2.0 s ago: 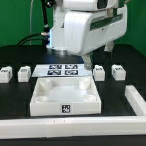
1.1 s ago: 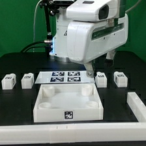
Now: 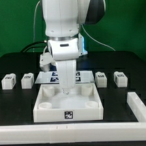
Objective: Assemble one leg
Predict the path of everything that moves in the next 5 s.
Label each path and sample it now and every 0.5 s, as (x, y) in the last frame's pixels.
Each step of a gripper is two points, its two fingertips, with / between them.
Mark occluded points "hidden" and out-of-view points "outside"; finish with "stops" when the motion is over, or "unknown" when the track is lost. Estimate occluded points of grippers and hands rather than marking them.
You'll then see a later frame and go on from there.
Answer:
white square tabletop: (68, 102) (68, 102) (67, 103) (76, 107) (86, 110) (102, 111) stops
robot gripper: (66, 95)/(67, 81) (68, 96)/(68, 84) (68, 91)/(68, 88) (75, 94)/(74, 91) (84, 97)/(83, 94) (99, 100)/(98, 95) (100, 104)/(97, 92) (100, 105)/(97, 89) (100, 99)/(97, 83) (116, 83)/(127, 70) (117, 78)/(135, 68)

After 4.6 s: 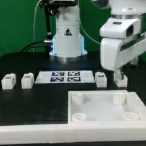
white table leg with markers: (120, 79) (120, 79) (120, 79) (120, 79) (120, 79) (121, 79) (123, 79) (124, 78) (122, 71) (118, 61) (119, 56)
robot gripper: (120, 80)/(134, 67) (116, 78)/(135, 69) (113, 76)/(136, 71) (109, 74)/(137, 73) (111, 78)/(137, 77) (113, 82)/(137, 81) (116, 81)/(133, 81) (118, 81)/(131, 81) (115, 74)/(129, 73) (111, 63)/(126, 61) (112, 57)/(128, 54)

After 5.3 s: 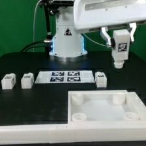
white table leg with markers: (120, 48) (116, 61) (125, 67) (129, 76) (131, 88) (133, 100) stops
robot gripper: (112, 47)/(130, 43) (107, 59)/(125, 56) (115, 65)/(135, 61) (119, 74)/(140, 70) (121, 86)/(141, 82) (123, 98)/(143, 94) (123, 99)/(143, 95) (119, 100)/(144, 95) (115, 101)/(145, 95) (113, 94)/(145, 87) (115, 92)/(145, 86)

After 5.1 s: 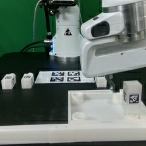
robot gripper: (116, 92)/(145, 86) (115, 100)/(145, 92) (120, 99)/(144, 95) (122, 97)/(140, 100) (122, 96)/(140, 101) (121, 97)/(145, 99) (115, 99)/(145, 94) (121, 98)/(144, 96) (123, 97)/(141, 99) (126, 95)/(138, 104) (120, 95)/(144, 103)

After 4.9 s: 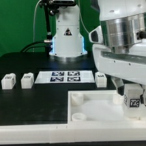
white table leg with markers: (133, 102) (133, 102) (128, 102) (127, 102) (132, 102) (133, 103) stops
robot gripper: (121, 95)/(144, 104) (113, 99)/(145, 99) (110, 100)/(139, 96) (117, 98)/(135, 99) (124, 95)/(135, 105) (124, 92)/(139, 107) (119, 92)/(145, 105) (112, 97)/(145, 97) (117, 96)/(143, 98) (123, 94)/(138, 101) (129, 93)/(133, 104)

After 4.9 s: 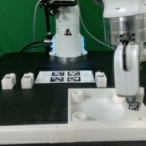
robot gripper: (130, 94)/(131, 103) (126, 91)/(141, 107) (125, 92)/(142, 105) (124, 93)/(142, 103) (123, 94)/(143, 100) (131, 95)/(135, 104) (129, 93)/(137, 108) (123, 93)/(144, 107) (115, 97)/(145, 102) (118, 99)/(145, 100) (124, 96)/(142, 103)

